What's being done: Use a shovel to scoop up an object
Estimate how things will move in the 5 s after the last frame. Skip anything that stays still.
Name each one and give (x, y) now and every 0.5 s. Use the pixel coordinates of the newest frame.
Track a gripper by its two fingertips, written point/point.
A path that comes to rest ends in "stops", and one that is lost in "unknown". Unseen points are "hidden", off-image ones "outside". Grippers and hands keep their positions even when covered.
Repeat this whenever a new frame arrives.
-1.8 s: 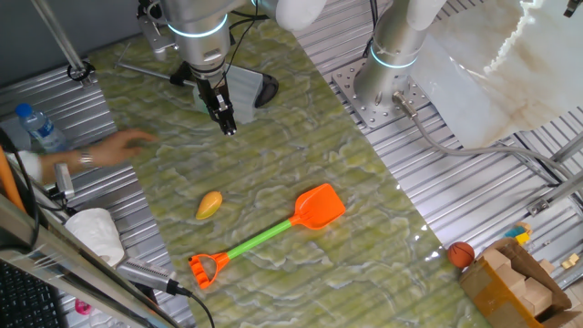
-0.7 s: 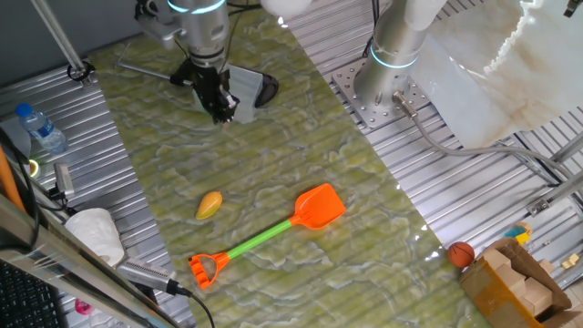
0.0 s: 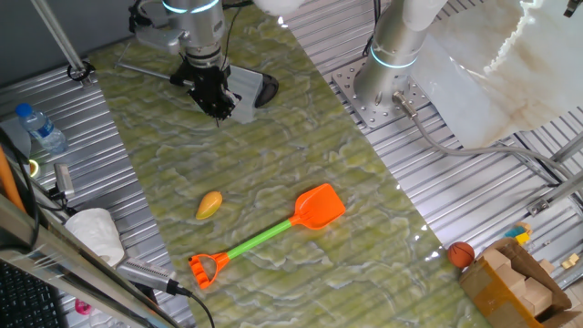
gripper: (221, 124)/(221, 124) (221, 123)/(221, 123) (221, 123)/(221, 123) (221, 123)/(221, 123) (221, 123)/(221, 123) (223, 129)/(223, 129) (234, 145)/(233, 145) (248, 159)/(238, 148) (243, 167)/(237, 159) (243, 173)/(235, 165) (242, 177)/(234, 165)

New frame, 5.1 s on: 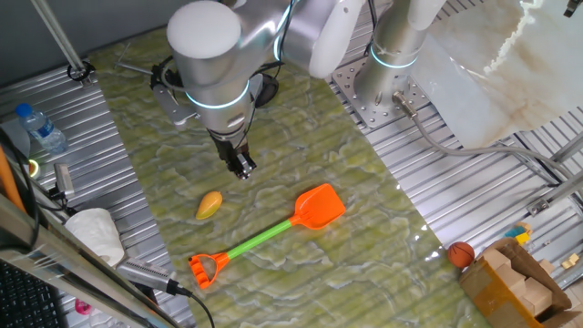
gripper: (242, 176)/(235, 166) (243, 176)/(233, 165) (257, 191)/(237, 169) (272, 213)/(255, 188) (278, 221)/(264, 202) (277, 229)/(264, 209) (270, 238)/(257, 218) (265, 247)/(253, 226) (259, 241)/(251, 228) stops

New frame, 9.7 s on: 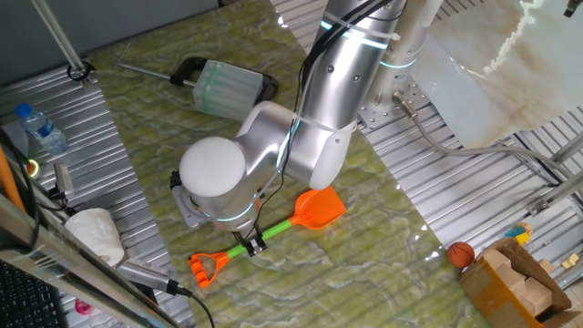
orange toy shovel with green shaft: (270, 234) (268, 233) (267, 232) (264, 229) (260, 225) (257, 219) (254, 230) (250, 242) stops
gripper: (255, 244)/(251, 237) (255, 244)/(251, 238) (254, 244)/(251, 239) (250, 240)/(246, 235) (251, 235)/(246, 231) (252, 232)/(247, 230) (248, 247)/(242, 245) (248, 257)/(241, 255) stops

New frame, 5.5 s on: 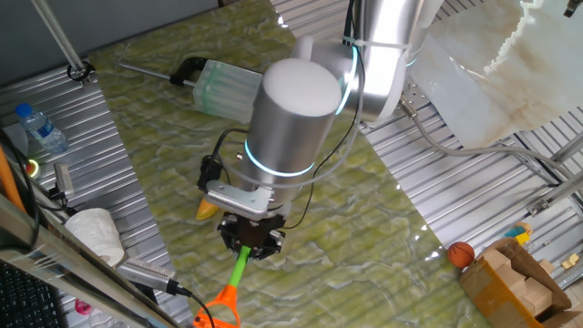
orange toy shovel with green shaft: (247, 246) (246, 248) (246, 249) (244, 249) (241, 259) (237, 266) (232, 274) (225, 281) (218, 287) (214, 290) (210, 291)
gripper: (247, 258)/(240, 256) (247, 258)/(240, 255) (247, 257)/(240, 255) (247, 256)/(240, 256) (247, 277)/(239, 277) (246, 281)/(238, 281) (234, 290)/(227, 290) (230, 296)/(222, 296) (224, 300)/(217, 301) stops

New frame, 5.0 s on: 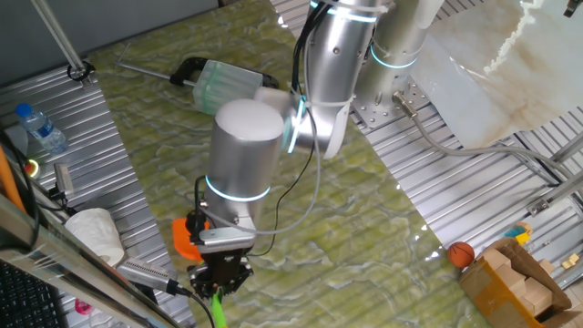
orange toy shovel with green shaft: (210, 291) (208, 285) (207, 279) (207, 273) (206, 268) (206, 263) (205, 257) (205, 251) stops
gripper: (220, 300)/(213, 302) (215, 298)/(209, 299) (214, 295)/(207, 297) (211, 289)/(204, 290) (212, 285)/(205, 286) (213, 278)/(207, 279) (212, 268)/(206, 269) (211, 265)/(204, 266) (210, 259)/(203, 259) (208, 262)/(202, 263) (212, 268)/(205, 269)

